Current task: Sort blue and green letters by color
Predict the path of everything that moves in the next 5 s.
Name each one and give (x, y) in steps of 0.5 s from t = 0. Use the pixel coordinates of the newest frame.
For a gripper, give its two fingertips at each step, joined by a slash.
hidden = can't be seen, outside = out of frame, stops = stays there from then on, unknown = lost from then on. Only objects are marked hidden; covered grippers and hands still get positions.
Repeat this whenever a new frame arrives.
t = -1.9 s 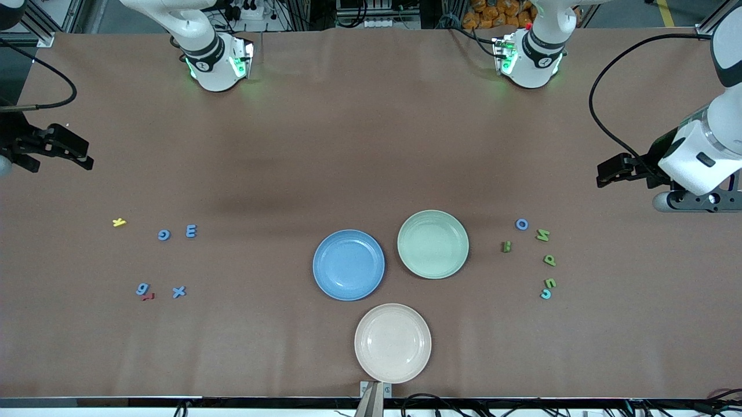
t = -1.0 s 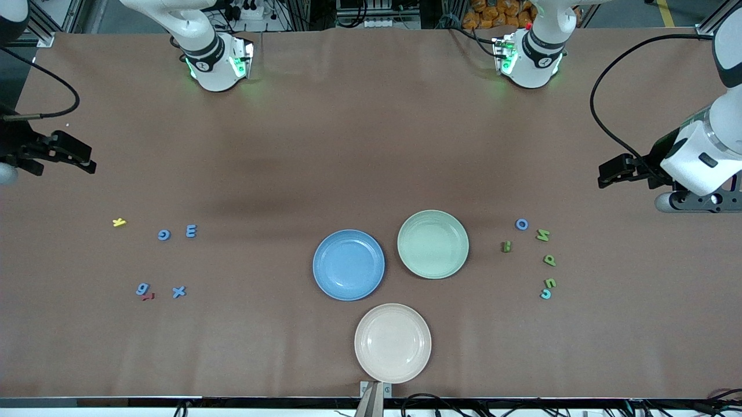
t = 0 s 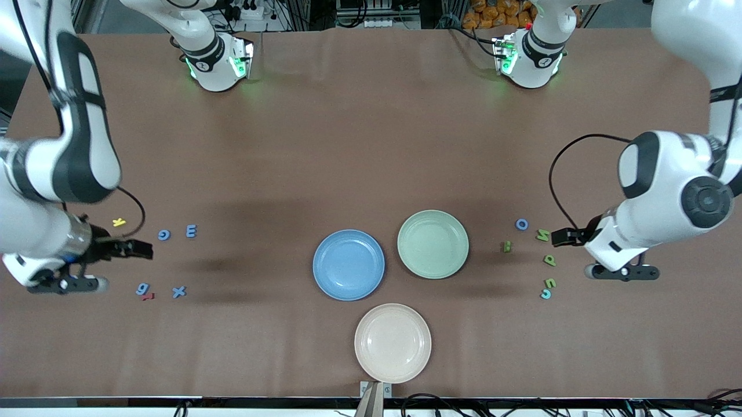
blue letter X: (179, 292) hidden hidden hidden hidden hidden hidden hidden hidden hidden (300, 291)
green letter N: (543, 235) hidden hidden (543, 235) (543, 235) (543, 235) (543, 235) (543, 235) hidden hidden (436, 243)
robot's left gripper: (556, 244)/(593, 244) (533, 246)/(566, 248) (527, 240)/(558, 242) (539, 238)/(571, 242) (536, 235)/(567, 240) (532, 235)/(561, 240) (540, 239)/(552, 241) (542, 244)/(554, 246) (510, 248)/(522, 248) (455, 241)/(468, 240) (437, 240)/(461, 236)
robot's right gripper: (112, 255)/(150, 254) (141, 287)/(175, 285) (149, 301)/(181, 299) (162, 301)/(193, 298) (163, 299)/(194, 296) (166, 296)/(196, 292) (166, 296)/(197, 292) (168, 296)/(191, 292) (172, 296)/(184, 294) (215, 298)/(226, 297) (290, 292)/(299, 297)

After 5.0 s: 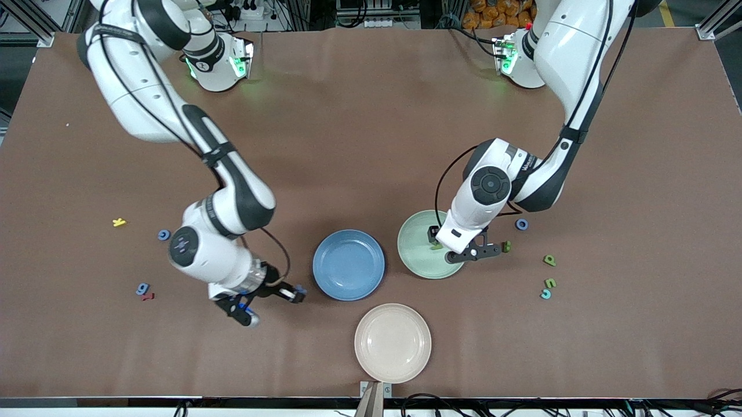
blue letter X: (300, 291) (340, 280) (356, 276) stops
small green block letter: (507, 247) hidden hidden hidden hidden hidden hidden hidden hidden (435, 248) (435, 248)
robot's left gripper: (437, 241)/(463, 237) (462, 249)/(495, 250) (482, 253)/(513, 257) (486, 249)/(517, 253) (492, 247)/(517, 250) (501, 249)/(505, 250) (500, 252)/(503, 252) (453, 242)/(457, 242) (435, 241)/(447, 239) (452, 248)/(483, 245) (496, 256)/(529, 257)
robot's right gripper: (295, 292)/(304, 298) (347, 272)/(356, 281) (323, 271)/(344, 289) (259, 277)/(287, 290) (216, 268)/(247, 272) (192, 252)/(222, 249) (178, 236)/(207, 230) (172, 234)/(201, 227) (175, 232)/(204, 227) (184, 233)/(202, 229) (189, 234)/(197, 232)

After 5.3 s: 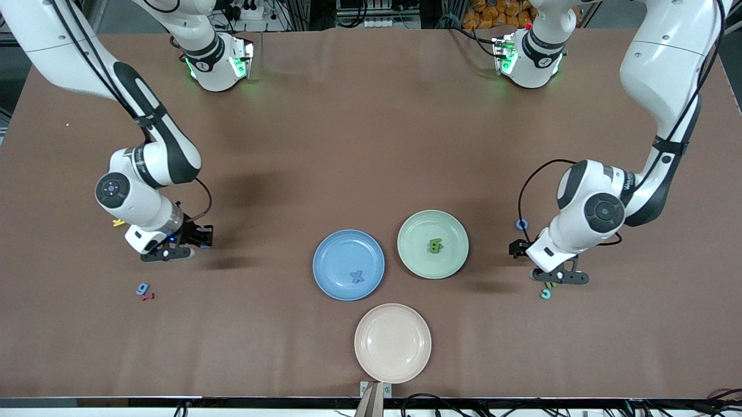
small green letter: hidden (550, 259) (550, 259) (550, 259) (550, 259) hidden hidden hidden hidden (454, 244) (454, 244)
robot's left gripper: (515, 256)/(548, 259) (535, 259)/(567, 262) (531, 261)/(562, 263) (537, 259)/(566, 262) (545, 262)/(556, 263) (537, 264)/(549, 265) (497, 260)/(507, 260) (452, 248)/(462, 246) (442, 248)/(463, 243) (462, 253)/(493, 248) (502, 261)/(535, 262)
robot's right gripper: (201, 244)/(209, 243) (265, 250)/(274, 251) (324, 252)/(332, 254) (314, 253)/(338, 262) (240, 267)/(270, 273) (151, 258)/(181, 258) (148, 248)/(178, 246) (149, 240)/(178, 239) (154, 237)/(179, 236) (160, 238)/(171, 237) (169, 246)/(180, 245)

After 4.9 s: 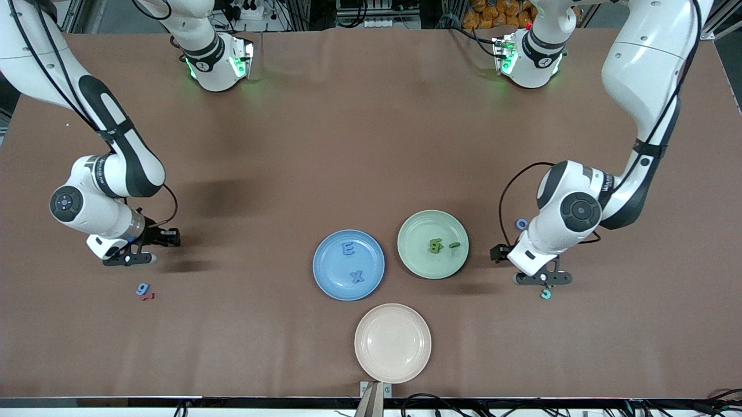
green letter u: (550, 283) hidden (550, 283) (550, 283) (550, 283) (550, 283) (541, 284) hidden hidden hidden (437, 265)
robot's left gripper: (498, 261)/(530, 261) (532, 264)/(564, 270) (536, 272)/(568, 279) (535, 275)/(565, 282) (536, 278)/(563, 284) (543, 283)/(553, 285) (536, 283)/(546, 285) (496, 273)/(506, 273) (449, 257)/(459, 256) (430, 249)/(447, 246) (441, 257)/(472, 252)
robot's right gripper: (168, 244)/(178, 243) (210, 260)/(220, 260) (280, 263)/(289, 267) (334, 248)/(345, 256) (303, 257)/(327, 273) (212, 287)/(238, 299) (146, 289)/(175, 300) (132, 286)/(160, 297) (125, 274)/(151, 285) (126, 278)/(152, 289) (127, 280)/(153, 291)

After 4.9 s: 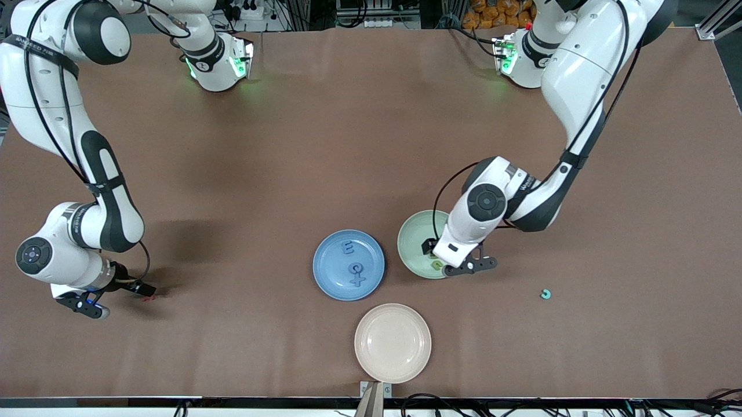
robot's left gripper: (431, 252)/(461, 247) (479, 266)/(511, 264) (527, 274)/(559, 274) (558, 266)/(593, 267) (569, 233)/(607, 231) (593, 182)/(637, 180) (610, 144)/(658, 142) (616, 142)/(665, 140) (614, 148)/(662, 146) (617, 151)/(665, 149) (618, 153)/(666, 150)
robot's right gripper: (126, 280)/(152, 291) (127, 280)/(153, 291) (147, 283)/(172, 294) (133, 281)/(157, 290) (129, 282)/(155, 289) (127, 288)/(156, 285) (136, 295)/(165, 282) (132, 297)/(161, 282) (140, 294)/(153, 288) (152, 294)/(163, 288) (221, 295)/(233, 293)

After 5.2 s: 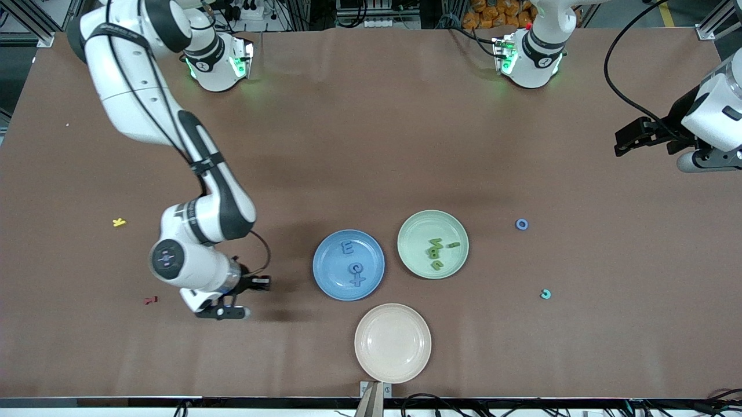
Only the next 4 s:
robot's right gripper: (254, 287)/(266, 287) (318, 264)/(328, 269) (333, 248)/(352, 260) (310, 256)/(335, 272) (233, 271)/(261, 281) (180, 252)/(211, 258) (145, 217)/(179, 220) (103, 189)/(144, 188) (61, 164)/(107, 162)

